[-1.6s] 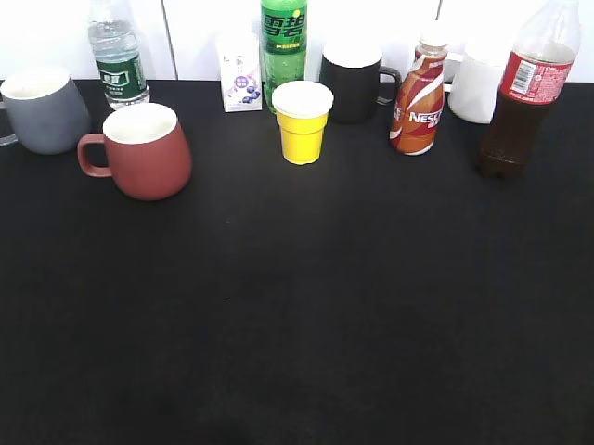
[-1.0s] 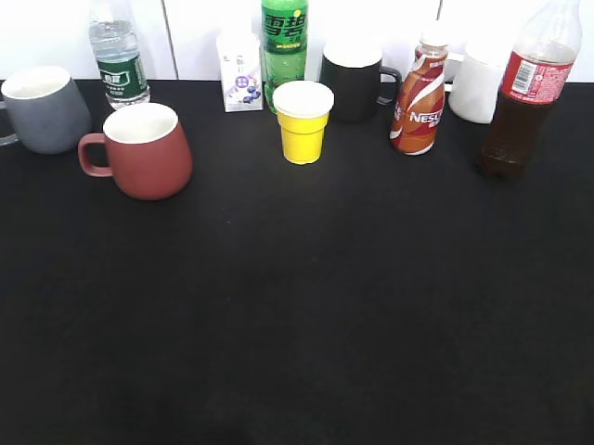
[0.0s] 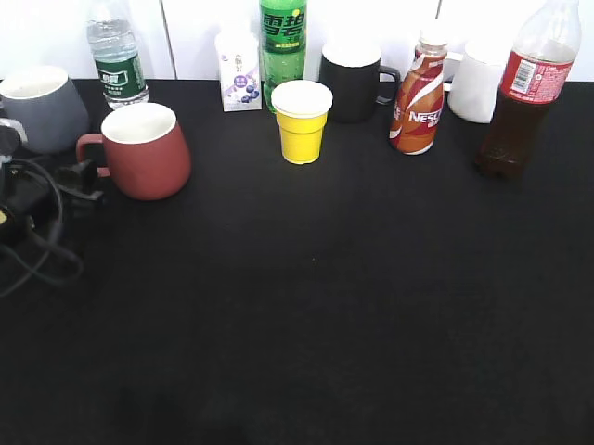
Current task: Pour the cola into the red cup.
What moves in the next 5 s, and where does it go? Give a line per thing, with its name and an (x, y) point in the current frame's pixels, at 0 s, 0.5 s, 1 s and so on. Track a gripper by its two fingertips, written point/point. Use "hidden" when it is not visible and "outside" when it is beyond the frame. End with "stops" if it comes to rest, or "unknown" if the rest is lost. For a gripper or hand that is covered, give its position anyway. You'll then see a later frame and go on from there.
red mug: (142, 151) (141, 149) (148, 148) (179, 152) (210, 156) (215, 162) (220, 164) (275, 193) (384, 167) (402, 164) (397, 173)
cola bottle: (531, 86) (531, 86) (531, 86) (531, 86) (531, 86) (531, 86) (530, 84) (527, 98) (545, 42) (525, 55) (510, 68)
robot's left gripper: (49, 167)/(87, 168) (69, 152)/(105, 154) (102, 127)/(106, 128) (183, 129)/(187, 131) (181, 129)/(185, 132) (180, 135)/(185, 137) (181, 136)/(185, 138) (246, 153)/(250, 157) (358, 122)/(363, 126) (358, 122)/(363, 126) (353, 134)/(357, 137)
robot's right gripper: outside outside outside outside outside (503, 138)/(553, 136) (492, 103)/(536, 101) (485, 124)/(523, 116) (503, 60)/(540, 16) (512, 65)/(532, 10) (514, 66)/(528, 10)

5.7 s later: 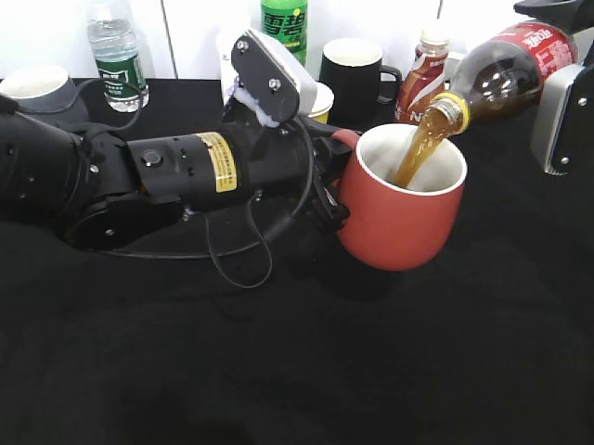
red mug: (399, 195) (398, 198) (398, 171) (254, 123) (206, 120) (193, 130) (183, 137) stops
cola bottle: (510, 74) (509, 73) (521, 59) (519, 56) (525, 53) (535, 49) (541, 52) (536, 73) (533, 90) stops
robot's left gripper: (360, 145)/(364, 149) (360, 147)/(364, 151) (360, 120)/(365, 123) (218, 85)/(222, 87) (128, 95)/(133, 97) (145, 122)/(154, 124) (103, 111)/(128, 117) (76, 50)/(104, 59) (39, 115)/(69, 117) outside outside
robot's right gripper: (517, 63)/(526, 9) (517, 60)/(527, 5) (483, 87)/(509, 33) (463, 78)/(497, 59) (476, 56)/(512, 44) (477, 56)/(514, 44) (502, 83)/(542, 76) (492, 113)/(537, 109) (535, 175)/(589, 172) outside outside

